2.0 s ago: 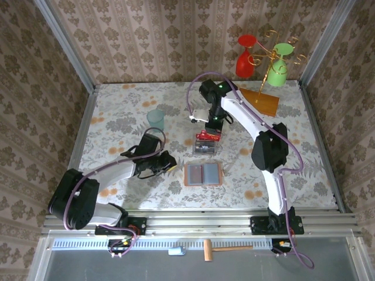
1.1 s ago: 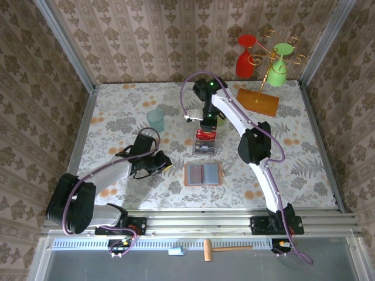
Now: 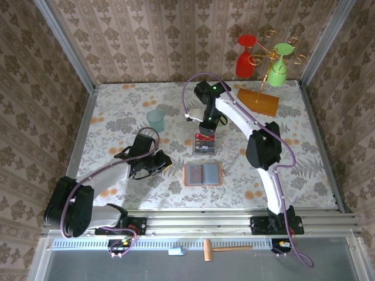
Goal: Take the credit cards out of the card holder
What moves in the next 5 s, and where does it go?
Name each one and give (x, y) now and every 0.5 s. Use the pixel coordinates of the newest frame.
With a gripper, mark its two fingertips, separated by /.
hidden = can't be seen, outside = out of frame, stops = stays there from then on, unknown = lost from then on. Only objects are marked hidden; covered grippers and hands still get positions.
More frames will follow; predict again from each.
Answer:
robot's left gripper: (170, 165)/(171, 164) (177, 171)/(179, 170) (183, 174)/(184, 173) (184, 174)/(185, 174) (185, 174)/(186, 174) (185, 174)/(186, 174) (185, 175)/(186, 174) (185, 175)/(185, 174) (188, 169)/(189, 168) (191, 171)/(193, 170) (192, 173)/(195, 171)
robot's right gripper: (205, 135)/(206, 132) (203, 144)/(205, 141) (205, 153)/(207, 153) (200, 162)/(202, 162) (196, 169)/(199, 170) (194, 174)/(199, 175) (195, 174)/(200, 175) (197, 175)/(202, 175) (199, 175)/(203, 176) stops

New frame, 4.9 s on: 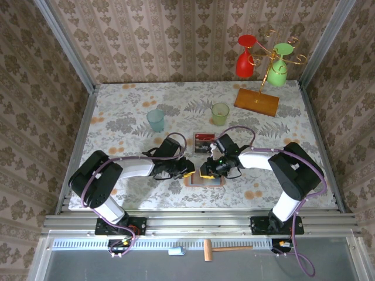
robot's left gripper: (192, 173)/(195, 171) (194, 172)/(197, 170) (193, 173)/(196, 170) (195, 172)/(198, 170) (196, 171)/(199, 169) (201, 167)/(204, 166) (209, 166)/(212, 164) (211, 168)/(217, 164) (211, 168)/(218, 164) (206, 162)/(211, 157) (193, 161)/(199, 157)
robot's right gripper: (201, 175)/(204, 176) (202, 174)/(204, 175) (202, 174)/(204, 175) (202, 174)/(204, 175) (203, 173)/(206, 174) (212, 164)/(217, 166) (224, 166)/(231, 167) (224, 169)/(231, 171) (221, 171)/(229, 173) (222, 174)/(226, 175) (218, 173)/(219, 174)

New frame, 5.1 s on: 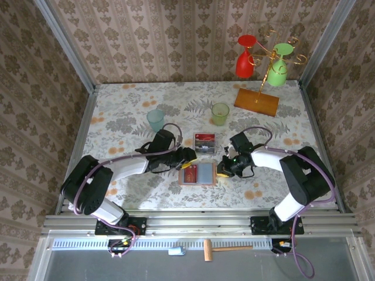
robot's left gripper: (191, 162)/(197, 158) (185, 167)/(191, 162) (183, 168)/(189, 164) (183, 168)/(189, 164) (184, 168)/(189, 164) (185, 169)/(188, 166) (186, 170)/(187, 169) (185, 174)/(186, 173) (184, 174)/(186, 173) (184, 174)/(186, 172) (181, 173)/(183, 171)
robot's right gripper: (217, 173)/(218, 174) (215, 173)/(217, 174) (219, 170)/(219, 170) (219, 168)/(221, 168) (216, 162)/(220, 163) (202, 166)/(206, 167) (193, 172)/(196, 173) (192, 173)/(194, 174) (191, 173)/(195, 174) (194, 173)/(198, 174) (192, 171)/(195, 172)

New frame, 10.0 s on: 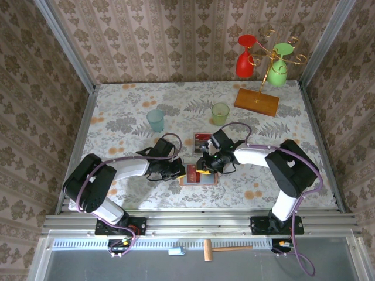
red VIP card: (193, 174) (193, 174) (193, 173) (200, 171) (209, 159) (214, 138) (208, 135) (205, 136) stops
robot's left gripper: (185, 174)/(185, 174) (184, 174)/(185, 174) (184, 175)/(184, 175) (184, 175)/(184, 175) (182, 172)/(182, 171) (171, 166)/(173, 165) (161, 167)/(164, 165) (156, 170)/(160, 168) (133, 168)/(151, 160) (106, 150)/(127, 144) (106, 142)/(126, 138)
robot's right gripper: (197, 170)/(200, 171) (196, 171)/(199, 173) (197, 172)/(197, 172) (205, 168)/(205, 168) (212, 155)/(212, 155) (214, 135)/(214, 135) (208, 129)/(208, 129) (206, 134)/(207, 131) (219, 142)/(228, 125) (245, 146)/(264, 140) (250, 130)/(271, 129)

